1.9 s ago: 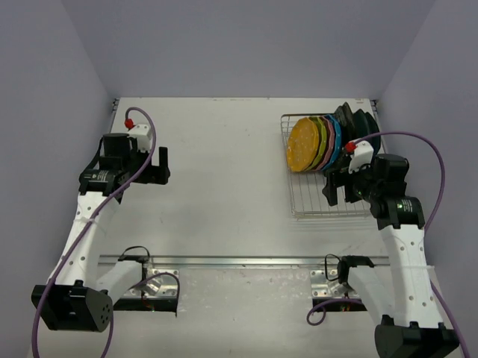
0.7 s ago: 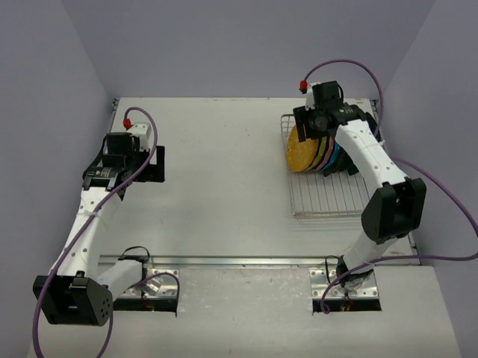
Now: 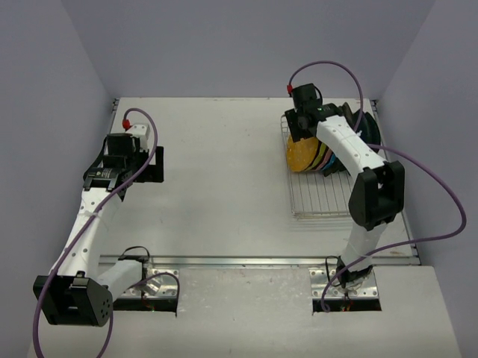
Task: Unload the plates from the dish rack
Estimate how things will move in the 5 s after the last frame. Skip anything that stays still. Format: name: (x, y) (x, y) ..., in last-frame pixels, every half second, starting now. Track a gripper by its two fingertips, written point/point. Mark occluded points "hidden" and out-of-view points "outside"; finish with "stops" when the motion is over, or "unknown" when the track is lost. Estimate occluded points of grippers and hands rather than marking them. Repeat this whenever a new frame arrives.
yellow dotted plate: (302, 145) (302, 145) (298, 145) (297, 144) (301, 142) (302, 131) (272, 135) (240, 164) (230, 176) (211, 169) (186, 156)
robot's left gripper: (131, 170)/(160, 173) (131, 171)/(159, 174) (131, 171)/(159, 174) (131, 171)/(159, 174) (129, 171)/(157, 173) (127, 170)/(156, 172) (152, 158)/(177, 169) (193, 166)/(203, 175) (207, 174)/(208, 175) (196, 172)/(197, 173) (157, 146)/(159, 144)
robot's right gripper: (301, 137)/(318, 131) (308, 135)/(316, 132) (300, 137)/(308, 135) (301, 143)/(306, 142) (304, 140)/(309, 139) (312, 125)/(317, 124) (291, 121)/(296, 119) (249, 163)/(251, 162) (236, 170)/(238, 169) (231, 165)/(241, 159) (243, 154)/(260, 150)

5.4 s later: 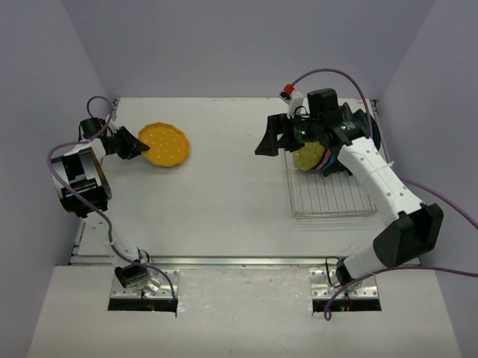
green dotted plate: (310, 144) (310, 144) (310, 144) (310, 144) (310, 144) (308, 143) (309, 144) (308, 129) (263, 136) (236, 157) (225, 154)
robot's left gripper: (147, 150)/(149, 148) (144, 145)/(146, 143) (121, 153)/(137, 147) (122, 115)/(146, 117) (127, 142)/(150, 144) (127, 142)/(150, 143) (127, 143)/(153, 144) (129, 142)/(158, 144) (178, 140)/(194, 147) (215, 162)/(221, 168) (209, 162)/(210, 162)
robot's right gripper: (257, 151)/(275, 146) (262, 152)/(282, 149) (274, 151)/(297, 147) (301, 147)/(326, 143) (303, 140)/(327, 137) (315, 138)/(322, 138) (315, 139)/(319, 138) (321, 122)/(326, 122) (279, 122)/(282, 121) (250, 147)/(252, 147) (243, 146)/(250, 144)

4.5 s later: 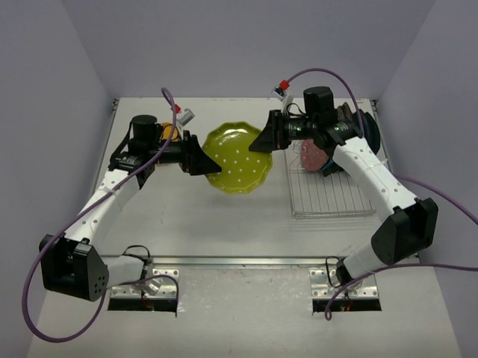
green dotted plate: (237, 157) (226, 155) (184, 140) (159, 133) (156, 134) (157, 137) (160, 140) stops
robot's left gripper: (215, 162)/(221, 168) (209, 162)/(210, 162) (171, 149)/(172, 148) (149, 145)/(150, 143) (148, 146)/(149, 144) (150, 149)/(151, 147) (147, 151)/(155, 145) (134, 151)/(155, 146) (126, 127)/(151, 128) (145, 139)/(170, 145) (144, 139)/(170, 144)
robot's right gripper: (250, 147)/(252, 147) (243, 146)/(250, 144) (247, 142)/(262, 140) (251, 141)/(268, 139) (253, 143)/(269, 141) (253, 144)/(270, 143) (253, 144)/(270, 143) (255, 144)/(273, 143) (278, 136)/(298, 134) (307, 135)/(327, 132) (315, 130)/(334, 126)

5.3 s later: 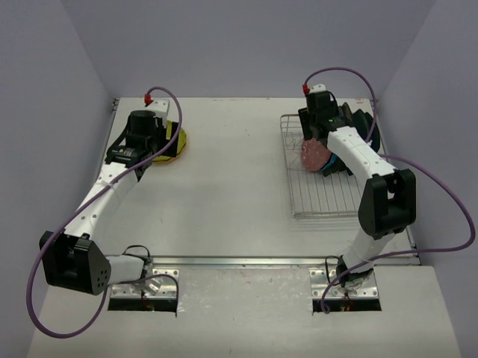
pink dotted plate: (317, 144) (317, 144) (315, 144) (314, 143) (316, 143) (309, 122) (270, 138) (244, 159) (238, 157) (211, 146) (164, 134)
robot's left gripper: (144, 139)/(170, 144) (144, 139)/(170, 144) (144, 139)/(170, 144) (144, 139)/(171, 144) (145, 139)/(172, 144) (162, 133)/(188, 140) (202, 142)/(214, 147) (216, 153)/(221, 155) (221, 166)/(221, 166) (193, 154)/(194, 153) (143, 144)/(144, 142)
robot's right gripper: (315, 131)/(334, 127) (315, 135)/(335, 130) (314, 137)/(322, 136) (316, 138)/(321, 138) (319, 134)/(325, 133) (318, 109)/(324, 108) (274, 136)/(277, 136) (252, 147)/(254, 147) (248, 145)/(249, 145) (244, 140)/(254, 140) (256, 134)/(271, 136)

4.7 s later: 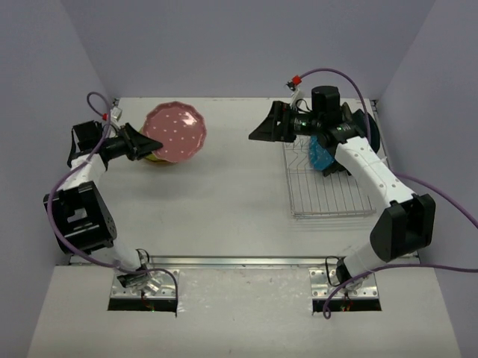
pink dotted plate: (174, 132) (155, 136) stops
blue dotted plate: (325, 143) (325, 143) (325, 143) (325, 143) (325, 143) (325, 143) (325, 143) (323, 143) (325, 141) (315, 127) (275, 141)
robot's left gripper: (162, 146)/(163, 145) (144, 149)/(146, 147) (145, 149)/(147, 147) (145, 149)/(150, 143) (130, 139)/(152, 133) (149, 125)/(175, 131) (154, 134)/(179, 142) (154, 134)/(179, 142) (154, 134)/(180, 142) (155, 129)/(181, 137) (201, 135)/(219, 146)
robot's right gripper: (250, 136)/(264, 138) (258, 133)/(274, 134) (259, 135)/(274, 136) (260, 136)/(277, 137) (274, 135)/(296, 134) (305, 133)/(327, 128) (323, 129)/(345, 125) (325, 136)/(336, 134) (327, 139)/(332, 138) (325, 115)/(330, 114) (284, 125)/(287, 124)

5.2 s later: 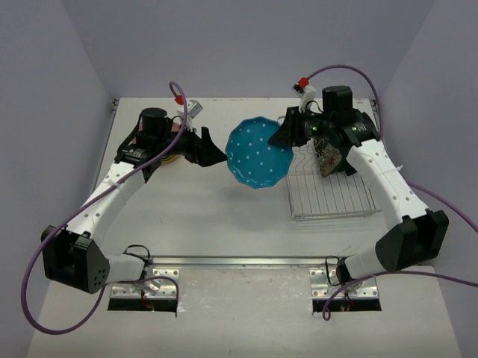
blue dotted plate: (259, 152) (249, 154) (209, 138) (156, 132) (152, 133) (154, 134) stops
robot's left gripper: (213, 148)/(226, 156) (228, 163)/(230, 164) (195, 151)/(196, 150) (138, 142)/(140, 139) (143, 147)/(144, 145) (142, 145)/(147, 140) (115, 123)/(136, 121) (151, 127)/(173, 134) (150, 130)/(172, 137) (149, 130)/(172, 137) (148, 126)/(177, 135)
robot's right gripper: (271, 140)/(274, 139) (257, 141)/(260, 140) (252, 140)/(266, 137) (261, 134)/(278, 131) (261, 136)/(278, 133) (261, 137)/(279, 134) (283, 129)/(308, 125) (328, 124)/(349, 120) (334, 128)/(349, 125) (340, 128)/(341, 128) (340, 130)/(341, 130)

